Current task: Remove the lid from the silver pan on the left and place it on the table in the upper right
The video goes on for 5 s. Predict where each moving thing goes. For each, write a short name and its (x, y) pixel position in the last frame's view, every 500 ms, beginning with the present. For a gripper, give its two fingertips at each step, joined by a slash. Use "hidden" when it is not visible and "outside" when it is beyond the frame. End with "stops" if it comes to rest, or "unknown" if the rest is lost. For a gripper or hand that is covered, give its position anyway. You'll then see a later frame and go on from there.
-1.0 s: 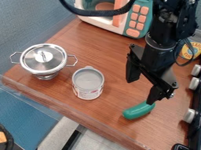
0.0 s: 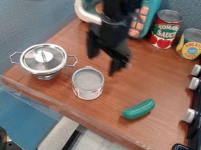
silver lid: (44, 58) (44, 58) (44, 58) (44, 58) (44, 58) (44, 58) (44, 58) (44, 58) (45, 60) (63, 42) (121, 42)
black robot gripper: (92, 57)/(111, 74) (70, 46)/(80, 62) (48, 35)/(48, 50) (35, 34)/(27, 48) (31, 43)/(21, 58) (40, 46)/(29, 61) (47, 50)/(39, 61) (46, 53)/(41, 59) (46, 56)/(43, 59) (62, 38)/(60, 41) (120, 36)/(118, 39)

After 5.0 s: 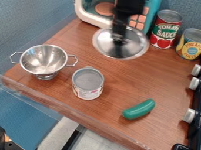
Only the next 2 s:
silver lid: (121, 42) (138, 52) (154, 62) (162, 66) (162, 67)
black robot gripper: (120, 36)/(118, 39) (136, 47)/(135, 50) (153, 58)/(152, 61) (161, 61)/(161, 66) (162, 58)/(165, 68)

